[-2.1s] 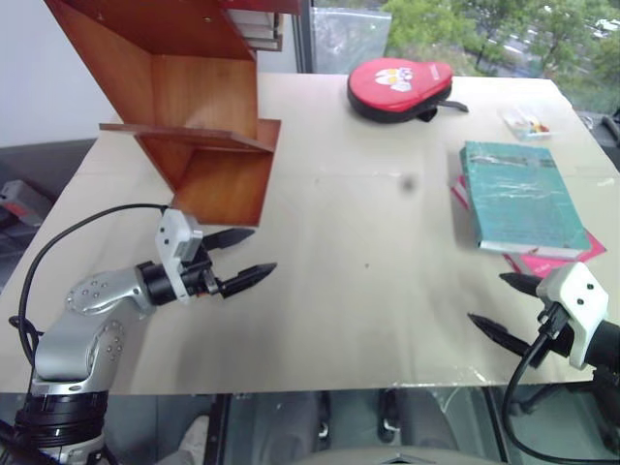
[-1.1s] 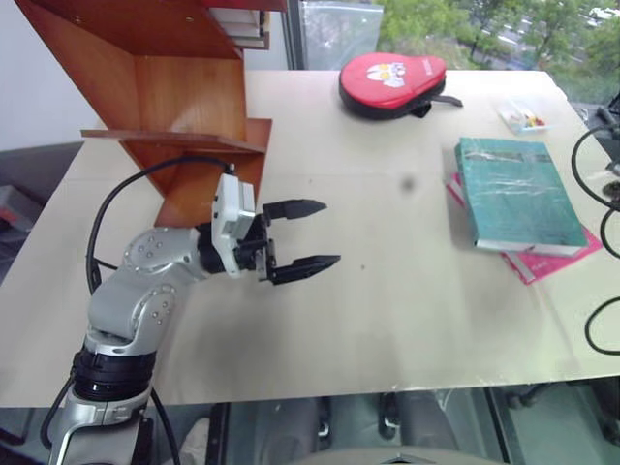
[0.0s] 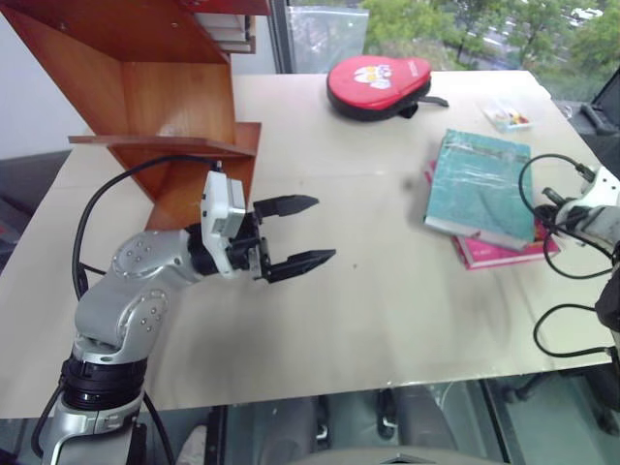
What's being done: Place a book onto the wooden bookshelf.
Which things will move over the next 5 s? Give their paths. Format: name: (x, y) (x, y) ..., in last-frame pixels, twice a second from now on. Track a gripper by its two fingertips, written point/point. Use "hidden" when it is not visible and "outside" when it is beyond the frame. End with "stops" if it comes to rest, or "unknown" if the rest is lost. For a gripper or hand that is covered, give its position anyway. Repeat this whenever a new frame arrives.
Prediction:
teal book: (481, 186) (430, 179) (412, 175) (401, 171) (401, 187) (403, 219) (409, 220) (402, 219) (397, 216) (395, 213) (388, 212)
pink book: (488, 210) (436, 202) (413, 198) (399, 194) (399, 194) (401, 194) (407, 195) (399, 194) (399, 193) (396, 191) (391, 190)
left gripper: (319, 201)/(336, 251) (304, 210)/(322, 259) (287, 210)/(305, 256) (273, 203)/(294, 242) (274, 200)/(296, 235) (278, 198)/(301, 225) (299, 184)/(317, 191) (318, 191)/(324, 201) (295, 214)/(298, 224) (288, 213)/(292, 221) (276, 219)/(279, 229)
right gripper: (536, 208)/(535, 213) (477, 201)/(476, 206) (443, 188)/(442, 192) (417, 168)/(415, 171) (389, 179)/(387, 184) (401, 199)/(393, 207) (477, 210)/(448, 235) (489, 229)/(488, 233) (466, 199)/(465, 203) (472, 199)/(471, 201) (454, 205)/(453, 208)

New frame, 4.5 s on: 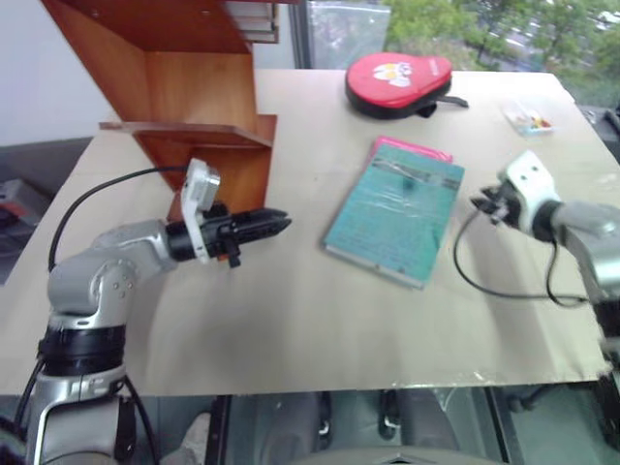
teal book: (395, 213) (388, 212) (380, 210) (371, 208) (362, 206) (354, 204) (356, 204) (358, 204) (362, 204) (364, 206) (369, 216)
pink book: (396, 191) (391, 190) (387, 188) (381, 187) (376, 186) stops
left gripper: (288, 213)/(292, 221) (276, 219)/(279, 229) (265, 224)/(267, 237) (255, 232)/(256, 246) (254, 230)/(255, 244) (254, 229)/(255, 241) (272, 215)/(271, 225) (295, 204)/(292, 211) (314, 199)/(309, 204) (331, 202)/(324, 208) (325, 214)/(321, 218)
right gripper: (472, 199)/(471, 201) (454, 205)/(453, 208) (435, 211)/(435, 214) (424, 209)/(423, 213) (415, 202)/(414, 206) (406, 195)/(405, 199) (424, 206)/(411, 223) (447, 221)/(419, 252) (459, 231)/(423, 274) (453, 240)/(420, 290) (455, 235)/(420, 288)

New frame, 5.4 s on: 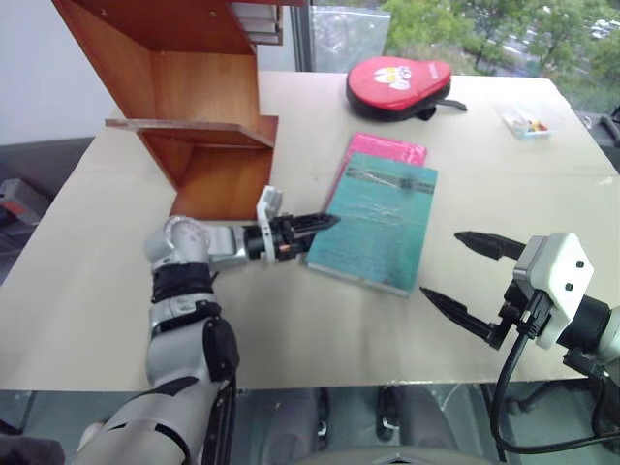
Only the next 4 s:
teal book: (374, 222) (379, 204) (384, 155) (345, 59) (226, 94) (180, 106) (176, 108) (182, 111) (186, 112)
left gripper: (340, 219)/(334, 224) (347, 209)/(341, 214) (336, 173)/(333, 181) (270, 63)/(277, 82) (222, 90)/(226, 105) (182, 89)/(190, 115) (130, 67)/(152, 120) (244, 149)/(256, 172) (316, 201)/(323, 207)
right gripper: (454, 233)/(419, 287) (476, 218)/(433, 267) (492, 188)/(444, 236) (498, 150)/(454, 199) (453, 127)/(417, 188) (437, 125)/(405, 189) (442, 142)/(412, 201) (453, 175)/(421, 223) (471, 207)/(435, 242)

